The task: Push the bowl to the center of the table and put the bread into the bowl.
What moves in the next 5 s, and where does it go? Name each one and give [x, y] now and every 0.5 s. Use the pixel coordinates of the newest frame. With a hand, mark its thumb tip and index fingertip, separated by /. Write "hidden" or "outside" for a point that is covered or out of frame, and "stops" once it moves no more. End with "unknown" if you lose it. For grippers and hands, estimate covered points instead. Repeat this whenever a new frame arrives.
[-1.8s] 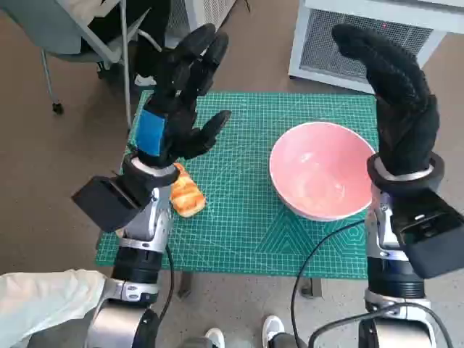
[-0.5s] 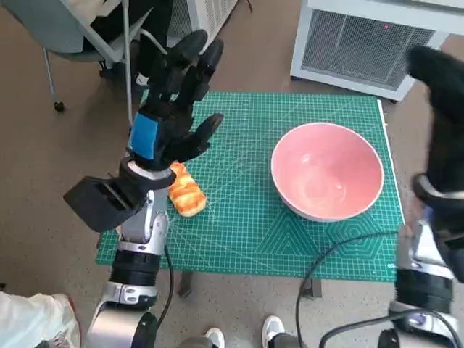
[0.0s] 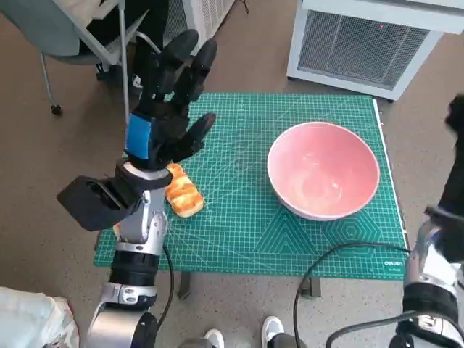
pink bowl: [325, 171] [325, 171] [310, 170] [295, 168] [280, 166] [270, 165] stops
left robot hand: [213, 115]/[214, 41] [214, 115]/[212, 40] [206, 119]/[201, 45] [197, 123]/[189, 50] [189, 128]/[178, 55] [179, 134]/[168, 63] [168, 151]/[167, 85] [158, 176]/[185, 127] [155, 195]/[192, 158] [157, 202]/[196, 173] [162, 203]/[202, 178]
right robot hand: [463, 134]/[457, 102] [460, 146]/[432, 126] [427, 134]/[400, 120] [395, 122]/[368, 113] [366, 110]/[340, 106] [362, 95]/[334, 92] [392, 69]/[352, 56] [442, 66]/[357, 18] [461, 96]/[352, 30] [463, 108]/[359, 36] [463, 112]/[361, 41]

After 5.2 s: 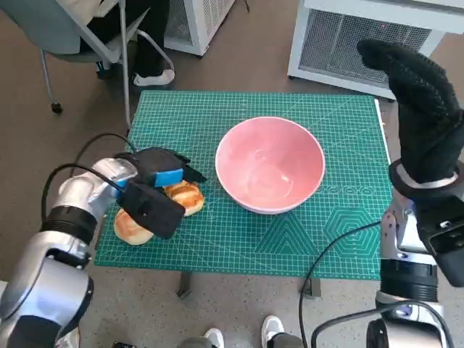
long striped bread: [181, 190] [181, 189] [170, 170] [187, 93] [241, 117] [264, 146] [265, 162] [262, 173] [260, 177] stops
left robot hand: [164, 203]/[205, 180] [166, 200]/[202, 186] [154, 183]/[191, 164] [175, 111]/[210, 80] [228, 135]/[270, 106] [248, 159]/[286, 137] [247, 167]/[291, 138] [242, 171]/[294, 130] [216, 152]/[258, 98] [136, 183]/[172, 134] [109, 214]/[145, 164]
right robot hand: [462, 112]/[360, 45] [461, 116]/[360, 50] [463, 118]/[364, 51] [463, 117]/[364, 51] [456, 117]/[357, 52] [452, 118]/[353, 53] [453, 117]/[353, 52] [455, 115]/[353, 50] [453, 117]/[351, 51] [455, 121]/[352, 55] [450, 120]/[347, 57]

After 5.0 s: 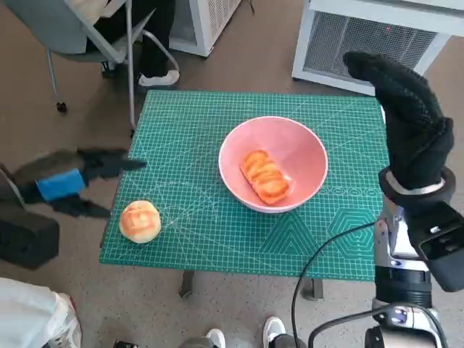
round bread bun: [136, 223] [136, 220] [136, 218] [144, 209] [187, 172] [229, 135] [270, 112] [288, 148] [276, 175] [281, 171] [286, 167]
left robot hand: [109, 214]/[145, 164] [118, 221]/[151, 179] [127, 228]/[156, 193] [143, 227]/[170, 198] [184, 193]/[214, 163] [226, 160]/[258, 128] [266, 137]/[299, 107] [286, 169]/[315, 144] [267, 177]/[310, 150] [257, 141]/[283, 94] [248, 104]/[256, 39]
right robot hand: [450, 120]/[347, 57] [447, 119]/[344, 57] [444, 119]/[341, 58] [441, 118]/[338, 58] [439, 114]/[336, 55] [437, 110]/[334, 51] [436, 107]/[334, 48] [439, 108]/[336, 47] [455, 110]/[348, 46] [458, 108]/[352, 40] [461, 106]/[357, 34]

